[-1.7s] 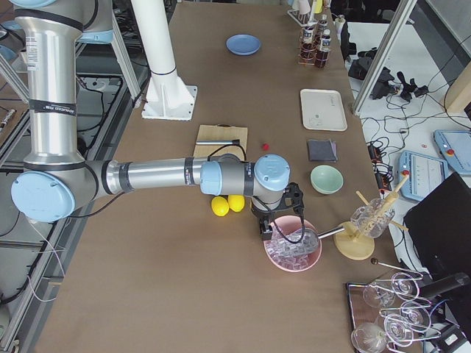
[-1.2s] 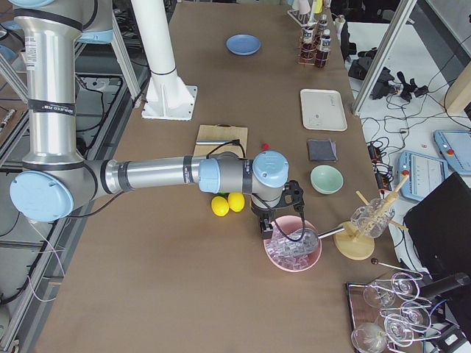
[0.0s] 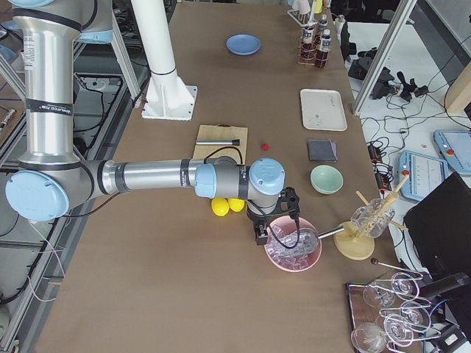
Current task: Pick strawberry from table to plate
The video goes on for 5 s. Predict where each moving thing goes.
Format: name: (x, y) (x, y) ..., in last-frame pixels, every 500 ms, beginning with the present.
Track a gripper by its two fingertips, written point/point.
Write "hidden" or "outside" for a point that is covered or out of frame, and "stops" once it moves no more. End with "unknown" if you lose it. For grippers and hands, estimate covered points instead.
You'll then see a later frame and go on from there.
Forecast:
blue plate: (243, 45) (243, 45) (243, 45) (243, 45) (243, 45) (243, 45) (243, 45) (243, 45) (242, 46) (247, 50) (253, 61)
robot's left gripper: outside outside outside (257, 5)/(256, 10) (254, 19)/(253, 24) (252, 30)/(251, 34) (251, 34)/(249, 39) (248, 39)/(246, 42) (246, 41)/(246, 42) (245, 41)/(245, 42) (253, 52)/(253, 52)
robot's right gripper: (254, 213)/(258, 239) (253, 213)/(257, 239) (250, 211)/(254, 237) (249, 211)/(253, 237) (247, 212)/(251, 238) (247, 212)/(251, 237) (247, 210)/(251, 236) (248, 209)/(252, 234) (247, 206)/(251, 232) (248, 204)/(252, 229) (258, 190)/(262, 214)

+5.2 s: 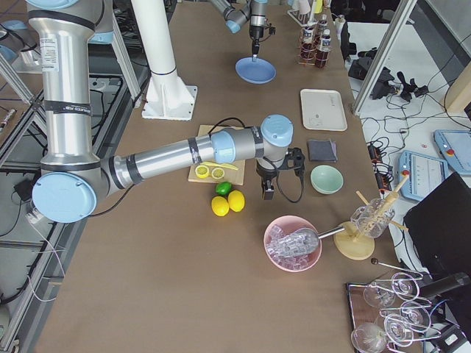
blue plate: (255, 71) (253, 83) (251, 95) (252, 98) (254, 101) stops
robot's left gripper: (254, 62)/(254, 63) (251, 79)/(251, 79) (250, 88)/(250, 88) (252, 91)/(252, 91) (252, 91)/(252, 92) (252, 89)/(253, 92) (252, 89)/(253, 92) (253, 88)/(254, 90) (259, 74)/(261, 76) (265, 56)/(266, 58) (266, 43)/(266, 45)
robot's right gripper: (262, 173)/(265, 196) (265, 146)/(266, 165) (264, 131)/(266, 147) (268, 132)/(270, 147) (266, 135)/(268, 148) (265, 139)/(266, 152) (264, 141)/(265, 152) (265, 144)/(265, 149) (268, 131)/(268, 136) (261, 108)/(261, 113) (256, 101)/(255, 105)

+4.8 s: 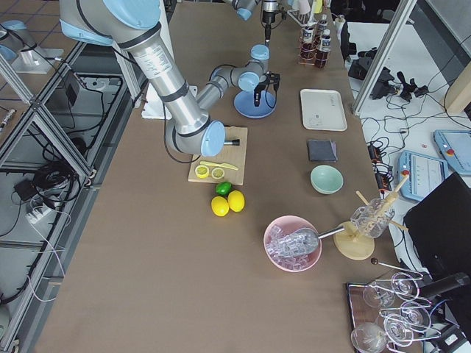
robot's left gripper: (266, 46)/(266, 48) (266, 41)/(266, 43) (266, 41)/(266, 43) (266, 40)/(266, 42) (269, 31)/(268, 33) (273, 8)/(272, 11) outside outside outside stops
robot's right gripper: (257, 102)/(257, 106) (253, 102)/(253, 107) (251, 102)/(250, 108) (260, 94)/(259, 107) (277, 105)/(278, 121) (288, 151)/(295, 170) (289, 203)/(301, 228) (280, 221)/(291, 248) (266, 223)/(275, 250) (267, 218)/(278, 244) (270, 212)/(281, 237)

